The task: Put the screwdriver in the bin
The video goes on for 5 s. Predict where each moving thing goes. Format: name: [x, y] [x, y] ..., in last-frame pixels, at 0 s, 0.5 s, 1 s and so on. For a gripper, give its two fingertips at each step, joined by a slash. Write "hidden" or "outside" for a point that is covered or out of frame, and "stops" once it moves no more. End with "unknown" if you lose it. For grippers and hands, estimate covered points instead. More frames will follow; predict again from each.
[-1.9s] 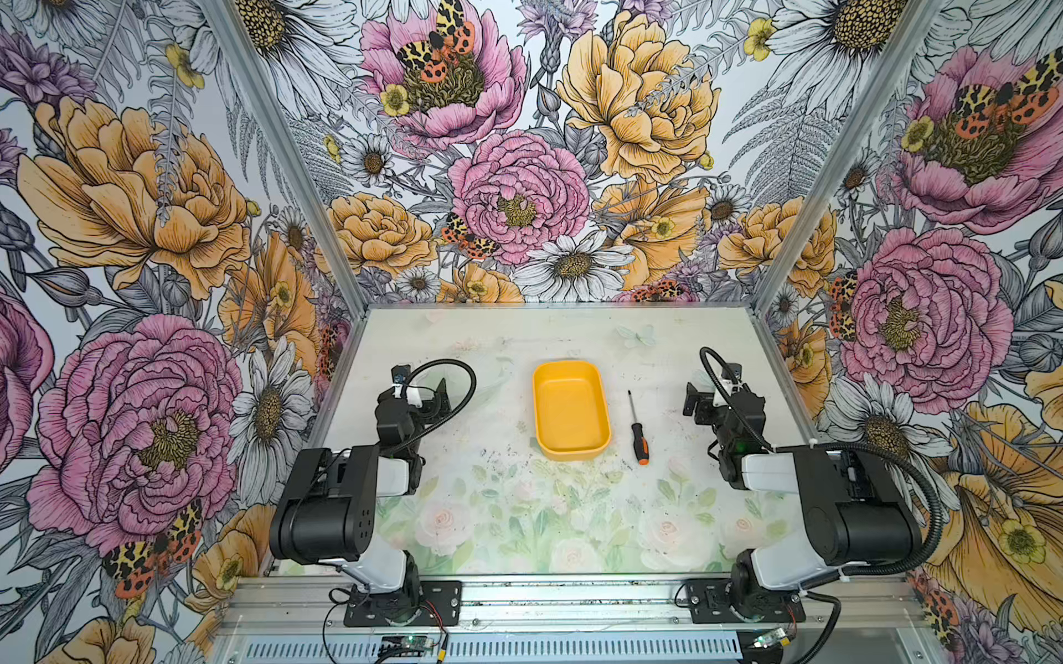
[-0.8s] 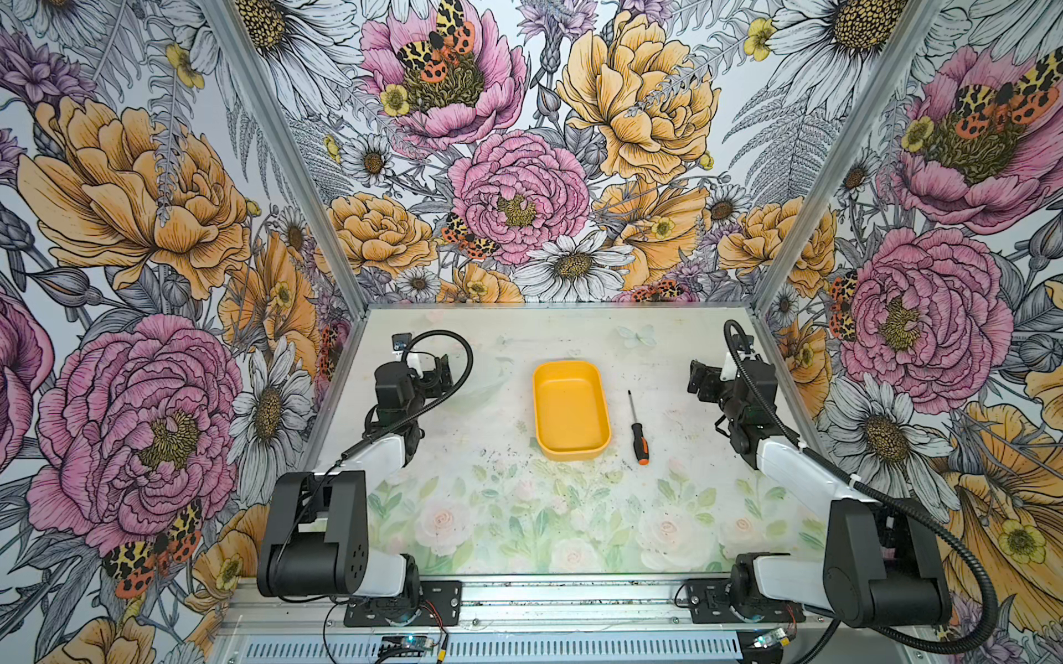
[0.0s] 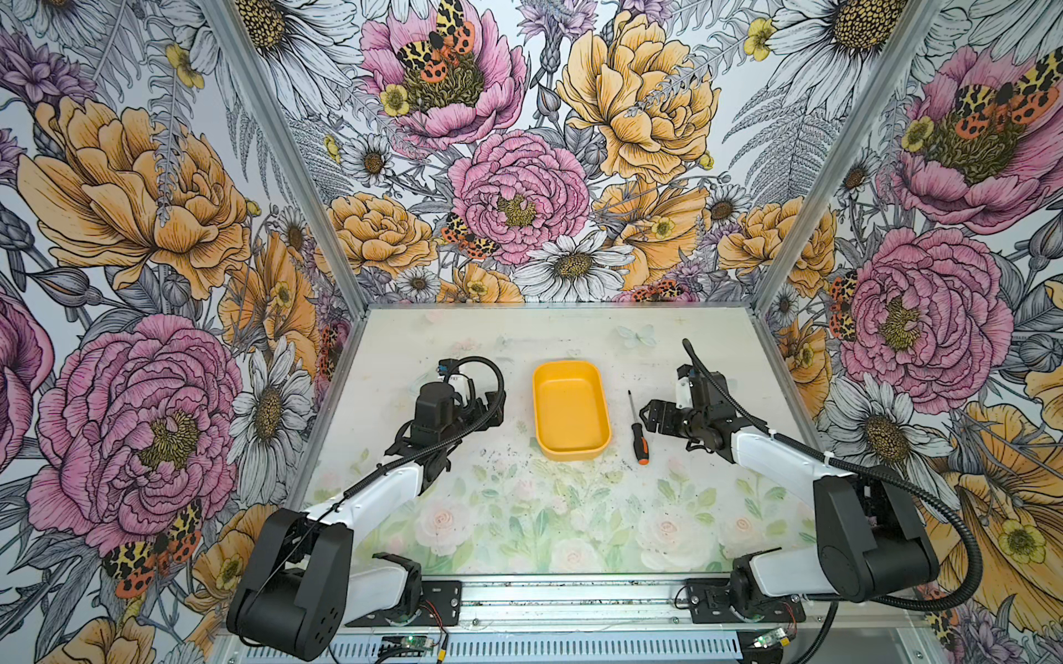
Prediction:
black and orange screwdriver: [638, 432] [638, 432] [638, 432] [636, 432] [635, 436] [632, 401] [594, 381] [580, 390] [574, 405] [575, 417] [575, 418]
right gripper: [641, 415]/[663, 413] [625, 437]/[649, 437] [621, 437]/[648, 437] [628, 441]/[644, 441] [628, 444]/[643, 444] [625, 409]/[640, 409] [589, 393]/[604, 393] [574, 402]/[589, 402] [566, 416]/[583, 414] [566, 427]/[581, 425] [566, 428]/[582, 426]

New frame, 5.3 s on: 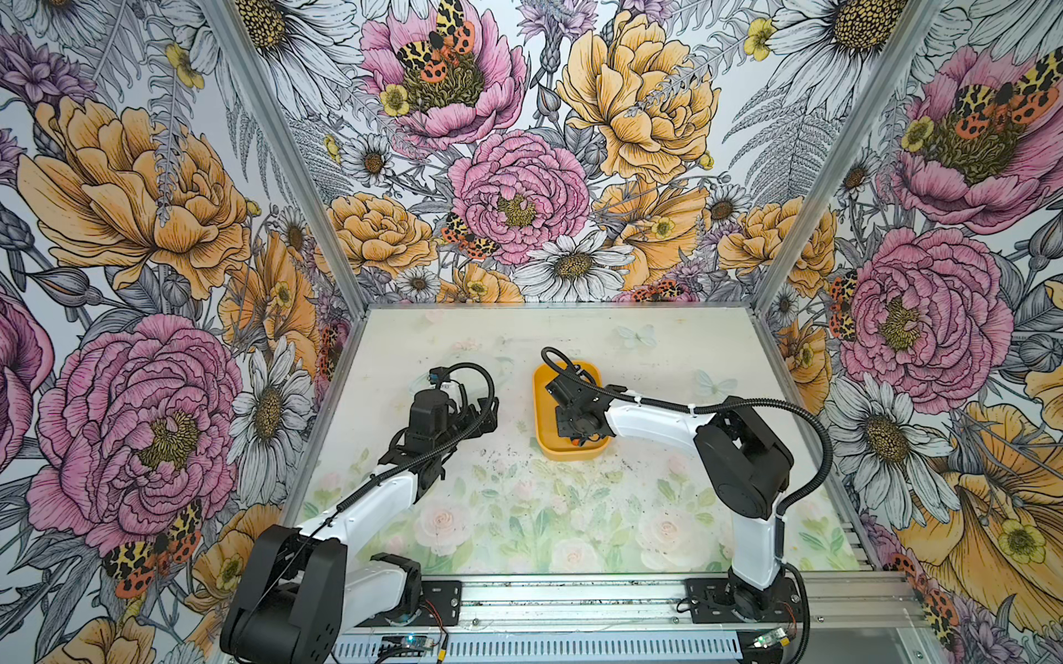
left gripper: [468, 398]/[497, 400] [468, 398]/[497, 401] [468, 398]/[497, 402] [453, 383]/[483, 385] [422, 360]/[453, 359] [419, 362]/[451, 359] [421, 360]/[453, 357] [421, 359]/[453, 356] [418, 372]/[451, 370] [414, 381]/[447, 380] [412, 383]/[445, 382]
right gripper: [566, 428]/[583, 427] [564, 428]/[585, 426] [561, 428]/[588, 425] [585, 409]/[610, 405] [636, 393]/[659, 388] [674, 387]/[700, 385] [692, 384]/[719, 384] stops

